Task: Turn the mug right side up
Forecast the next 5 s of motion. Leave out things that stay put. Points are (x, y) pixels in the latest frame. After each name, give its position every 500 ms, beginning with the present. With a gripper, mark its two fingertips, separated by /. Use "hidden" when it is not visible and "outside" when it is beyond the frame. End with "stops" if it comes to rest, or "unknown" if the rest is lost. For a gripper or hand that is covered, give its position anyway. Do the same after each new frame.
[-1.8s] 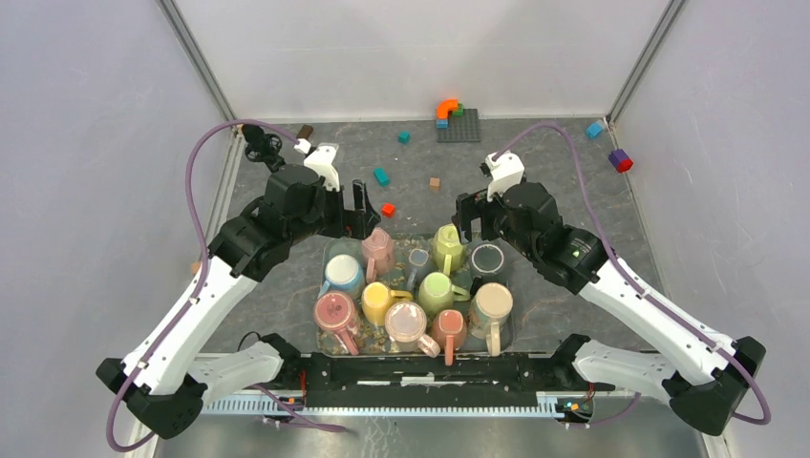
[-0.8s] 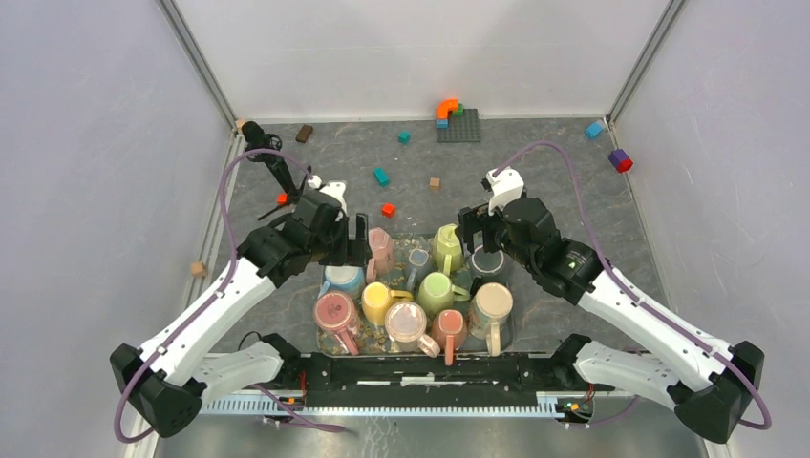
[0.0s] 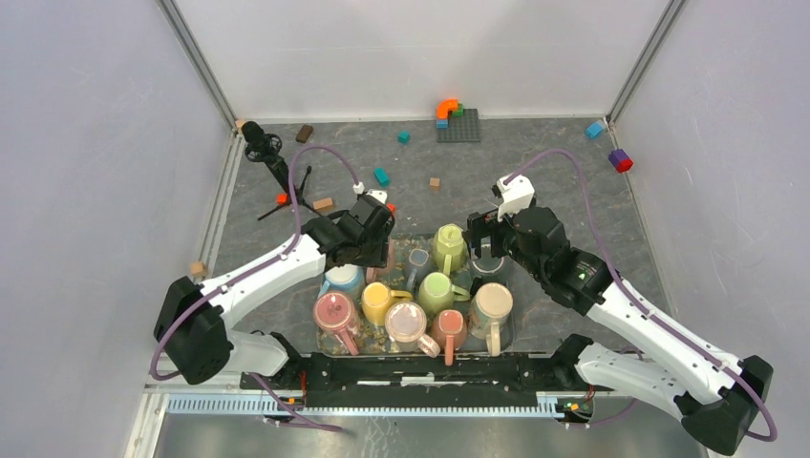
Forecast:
pink faceted mug: (377, 251) (377, 251) (377, 251) (379, 245) (391, 216) (403, 186) (416, 173) (421, 166) (427, 167) (434, 170) (435, 172)
robot's left gripper: (367, 257)/(384, 259) (365, 262)/(379, 264) (367, 263)/(379, 265) (370, 262)/(375, 263) (374, 235)/(379, 236) (393, 202)/(398, 202) (410, 195)/(415, 196) (415, 189)/(419, 190) (426, 187)/(430, 188) (430, 194)/(433, 195) (429, 198)/(432, 199)
robot's right gripper: (464, 232)/(500, 217) (465, 235)/(501, 221) (465, 237)/(501, 222) (465, 237)/(501, 223) (451, 236)/(484, 222) (427, 231)/(450, 214) (421, 227)/(424, 210) (426, 221)/(421, 206) (424, 221)/(416, 210) (424, 212)/(416, 206) (419, 211)/(418, 210)

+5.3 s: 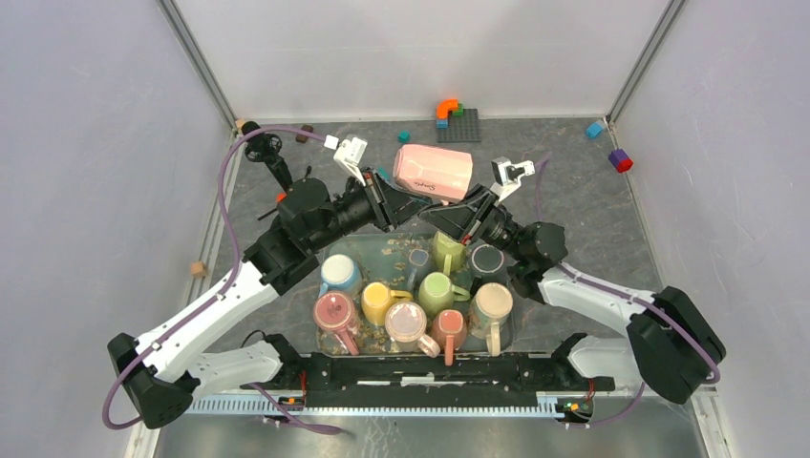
pink faceted mug: (433, 173) (431, 162) (426, 163) (439, 162) (482, 138) (511, 132) (513, 138) (514, 147) stops
robot's left gripper: (428, 199)/(432, 200) (426, 187)/(431, 188) (421, 193)/(441, 199) (415, 205)/(441, 212) (393, 217)/(423, 225) (386, 224)/(416, 233) (384, 225)/(414, 235) (384, 226)/(414, 236) (383, 227)/(413, 237) (386, 231)/(417, 239) (384, 245)/(415, 253)
robot's right gripper: (419, 211)/(418, 209) (418, 199)/(418, 197) (416, 198)/(417, 197) (428, 198)/(431, 197) (483, 158)/(488, 159) (510, 162)/(515, 162) (513, 167)/(517, 167) (515, 176)/(520, 176) (509, 166)/(523, 166) (509, 171)/(539, 171) (511, 180)/(545, 181)

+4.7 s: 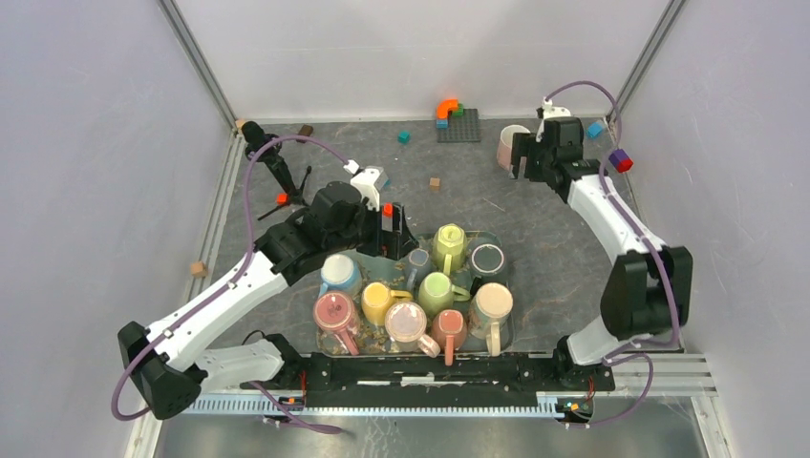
small grey-blue mug: (418, 264) (418, 264) (418, 264) hidden hidden hidden hidden hidden (429, 178) (439, 170) (451, 161)
robot's left gripper: (386, 236)/(417, 244) (389, 257)/(417, 265) (398, 271)/(414, 277) (406, 269)/(418, 274) (407, 263)/(416, 266) (408, 257)/(417, 260) (408, 259)/(412, 260) (405, 243)/(409, 244) (418, 199)/(421, 200) (430, 186)/(433, 186) (442, 177)/(445, 178)
robot's right gripper: (513, 168)/(547, 170) (502, 185)/(536, 185) (498, 191)/(531, 189) (498, 193)/(532, 191) (498, 193)/(531, 191) (495, 194)/(528, 192) (493, 195)/(526, 192) (486, 195)/(518, 191) (467, 201)/(490, 191) (451, 218)/(456, 204) (442, 210)/(440, 201)

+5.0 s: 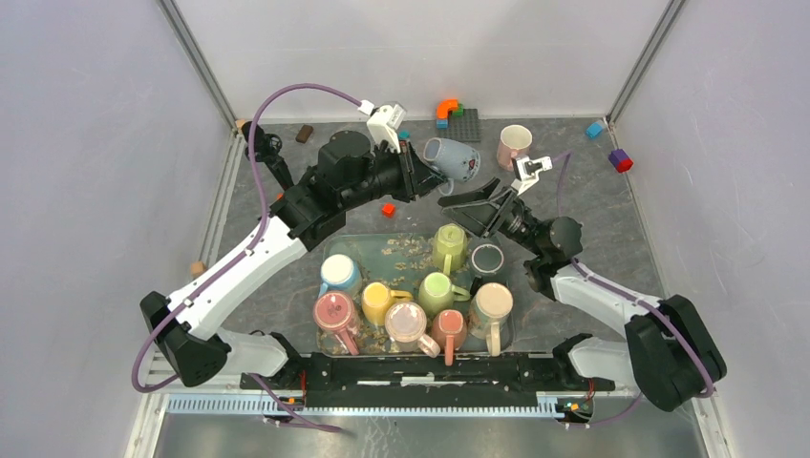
small grey-blue mug: (452, 161) (453, 162) (454, 163) (456, 159) (460, 147) (475, 137) (537, 142) (558, 146) (553, 144) (546, 148) (545, 148)
robot's left gripper: (443, 177)/(445, 177) (446, 179)/(448, 180) (449, 179)/(451, 180) (444, 182)/(446, 183) (422, 187)/(446, 192) (400, 203)/(429, 210) (393, 218)/(422, 226) (397, 229)/(425, 238) (395, 239)/(423, 248) stops
robot's right gripper: (442, 209)/(439, 199) (446, 194)/(441, 189) (442, 190)/(439, 188) (437, 191)/(437, 190) (437, 188)/(438, 187) (463, 158)/(466, 158) (534, 167)/(537, 167) (555, 177)/(558, 178) (546, 168)/(549, 168) (543, 173)/(545, 174) (534, 170)/(557, 174)

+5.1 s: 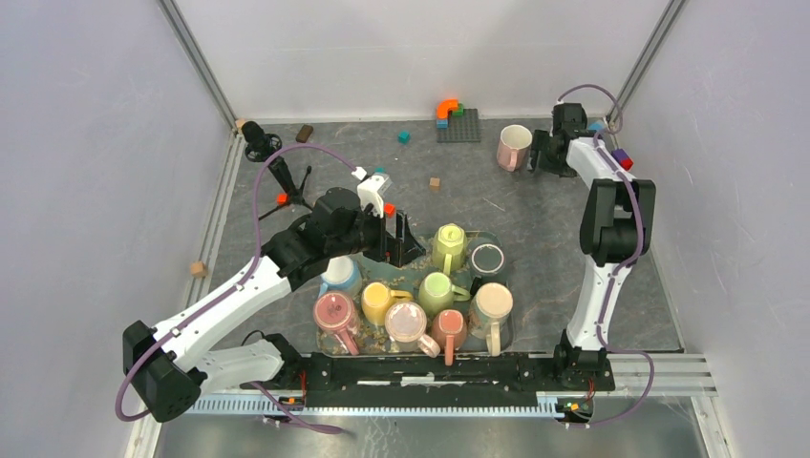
yellow-green faceted mug: (448, 247) (448, 247) (448, 247) (448, 247) (448, 247) (448, 247) (447, 245) (447, 247) (447, 246) (446, 234) (451, 204)
robot's left gripper: (397, 241)/(424, 251) (395, 242)/(424, 251) (418, 245)/(450, 256) (425, 250)/(457, 262) (418, 248)/(450, 260) (410, 244)/(442, 255) (412, 242)/(441, 255) (427, 248)/(446, 258) (435, 256)/(439, 258) (432, 248)/(436, 250) (437, 223)/(441, 225)
robot's right gripper: (535, 170)/(562, 174) (542, 177)/(578, 183) (520, 191)/(556, 194) (514, 188)/(549, 191) (510, 192)/(544, 194) (507, 193)/(540, 194) (504, 195)/(538, 196) (504, 199)/(537, 200) (502, 200)/(535, 202) (502, 200)/(535, 202) (493, 198)/(524, 194)

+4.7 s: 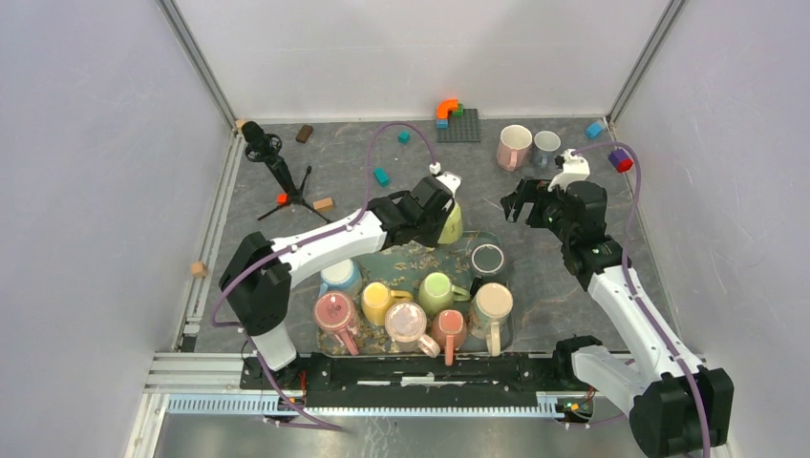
yellow-green faceted mug: (446, 224) (456, 186) (467, 163) (477, 157) (484, 155) (487, 153) (487, 152) (488, 151) (486, 149) (479, 146) (498, 141)
robot's left gripper: (433, 234)/(437, 236) (441, 204)/(445, 206) (452, 177)/(456, 179) (463, 181)/(467, 183) (474, 177)/(478, 178) (475, 177)/(479, 178) (476, 176)/(480, 177) (475, 174)/(479, 175) (473, 172)/(481, 174) (450, 174)/(474, 181) (426, 188)/(454, 198)
robot's right gripper: (502, 199)/(536, 200) (480, 200)/(506, 191) (464, 219)/(478, 207) (467, 214)/(465, 203) (465, 205)/(459, 195) (469, 188)/(461, 183) (467, 187)/(461, 183) (464, 186)/(463, 184) (467, 186)/(466, 184) (461, 179)/(464, 178) (480, 171)/(483, 171)

